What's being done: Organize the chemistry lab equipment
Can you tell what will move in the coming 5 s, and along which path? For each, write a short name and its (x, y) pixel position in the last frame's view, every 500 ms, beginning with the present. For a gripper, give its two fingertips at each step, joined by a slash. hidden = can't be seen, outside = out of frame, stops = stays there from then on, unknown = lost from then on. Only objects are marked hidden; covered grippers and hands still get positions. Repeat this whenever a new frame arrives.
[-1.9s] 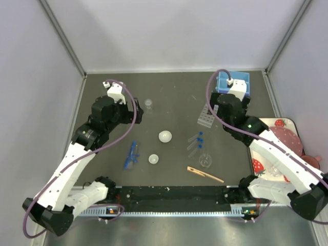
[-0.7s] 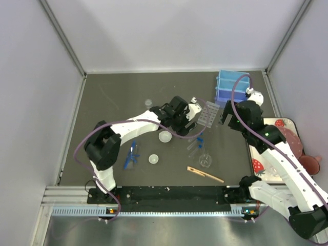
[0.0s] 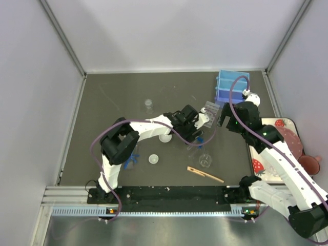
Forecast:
blue-capped test tube: (195, 137) (195, 137) (193, 136) (194, 132) (192, 134) (189, 137) (187, 137) (190, 131) (199, 117) (207, 103) (210, 97)
robot's left gripper: (185, 129)/(192, 141) (188, 134)/(191, 139) (189, 137)/(189, 137) (190, 130)/(190, 130) (184, 140)/(184, 140) (184, 140)/(184, 140) (185, 139)/(185, 139) (178, 118)/(187, 135) (154, 112)/(170, 125) (150, 120)/(166, 133) (149, 121)/(165, 134)
robot's right gripper: (220, 119)/(239, 124) (220, 119)/(239, 124) (219, 120)/(238, 125) (206, 120)/(223, 121) (196, 126)/(204, 124) (192, 131)/(197, 129) (190, 132)/(190, 132) (190, 126)/(190, 126) (204, 96)/(204, 96) (212, 91)/(212, 91) (211, 96)/(212, 96)

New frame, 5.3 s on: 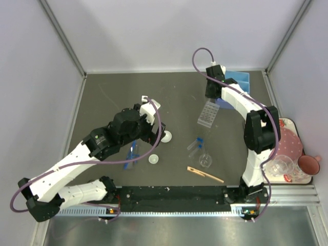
blue-capped test tube: (210, 98) hidden hidden (194, 101) (194, 101) (194, 102) hidden (194, 102) stops
clear test tube rack: (208, 114) (209, 115) (205, 114) (201, 112) stops
robot's left gripper: (149, 121)/(165, 134) (149, 121)/(165, 134) (149, 121)/(165, 134) (149, 121)/(165, 134) (149, 121)/(165, 134) (149, 121)/(165, 134) (150, 122)/(165, 134) (167, 126)/(180, 138) (181, 134)/(189, 144) (185, 139)/(192, 148) (188, 140)/(191, 145)
robot's right gripper: (210, 96)/(211, 97) (209, 99)/(210, 99) (197, 99)/(198, 99) (194, 99)/(195, 99) (194, 100)/(195, 100) (191, 101)/(196, 101) (193, 105)/(199, 104) (210, 120)/(216, 119) (214, 129)/(220, 129) stops

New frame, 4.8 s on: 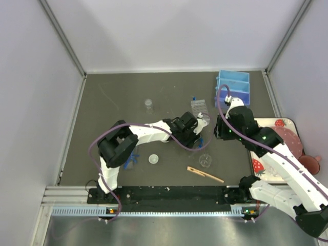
blue-capped test tube: (193, 144) (193, 142) (188, 139) (186, 139) (183, 145) (182, 146) (181, 146) (184, 134) hidden hidden hidden
robot's left gripper: (186, 141)/(192, 147) (190, 142)/(191, 142) (186, 141)/(186, 141) (183, 140)/(183, 141) (179, 148)/(180, 149) (180, 148)/(180, 148) (181, 145)/(181, 145) (178, 135)/(184, 153) (168, 125)/(180, 141) (163, 125)/(176, 140) (163, 125)/(176, 140)
robot's right gripper: (214, 131)/(221, 130) (215, 133)/(222, 132) (213, 133)/(220, 132) (197, 137)/(205, 134) (187, 136)/(191, 133) (183, 141)/(185, 139) (183, 142)/(184, 141) (183, 136)/(184, 136) (199, 105)/(200, 105) (202, 93)/(203, 92) (199, 99)/(200, 99)

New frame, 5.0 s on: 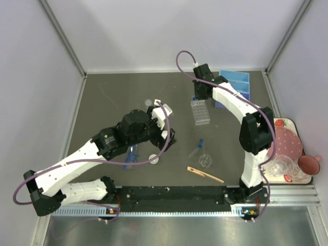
robot's left gripper: (163, 125)/(176, 140) (163, 125)/(176, 140) (163, 125)/(176, 140) (163, 125)/(176, 140) (163, 125)/(176, 140) (164, 126)/(177, 141) (164, 126)/(177, 141) (164, 126)/(177, 141) (167, 129)/(180, 144) (179, 142)/(190, 154) (181, 148)/(192, 160)
robot's right gripper: (199, 99)/(200, 99) (196, 102)/(196, 102) (194, 101)/(195, 101) (194, 101)/(194, 101) (193, 102)/(194, 102) (193, 103)/(194, 103) (192, 104)/(194, 103) (190, 105)/(195, 104) (195, 103)/(203, 101) (211, 114)/(220, 113) (212, 122)/(221, 120)

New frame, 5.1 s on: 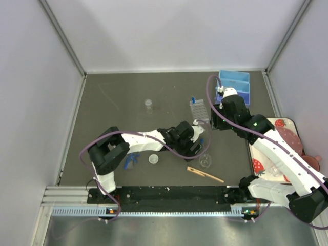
blue-capped test tube: (195, 152) (195, 151) (195, 150) hidden hidden (183, 126) (176, 140) (174, 143) (173, 144) (175, 134) hidden
robot's left gripper: (183, 147)/(194, 159) (189, 148)/(194, 154) (190, 149)/(192, 151) (189, 148)/(189, 148) (181, 143)/(181, 143) (180, 131)/(180, 131) (172, 145)/(172, 145) (171, 148)/(171, 148) (171, 147)/(171, 148) (167, 135)/(177, 153) (162, 128)/(175, 145)
robot's right gripper: (212, 122)/(221, 120) (212, 123)/(221, 121) (212, 124)/(221, 123) (213, 124)/(221, 123) (211, 121)/(220, 120) (196, 121)/(204, 119) (189, 131)/(194, 126) (178, 141)/(180, 137) (175, 140)/(176, 139) (175, 137)/(175, 137) (188, 110)/(188, 109)

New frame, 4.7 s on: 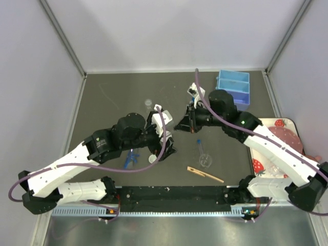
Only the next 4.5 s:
robot's right gripper: (175, 127)/(176, 127) (194, 102)/(195, 102) (197, 101)/(197, 101) (194, 105)/(194, 105) (194, 104)/(194, 104) (195, 103)/(196, 103) (195, 105)/(195, 105) (194, 106)/(195, 106) (192, 107)/(196, 106) (192, 108)/(196, 106)

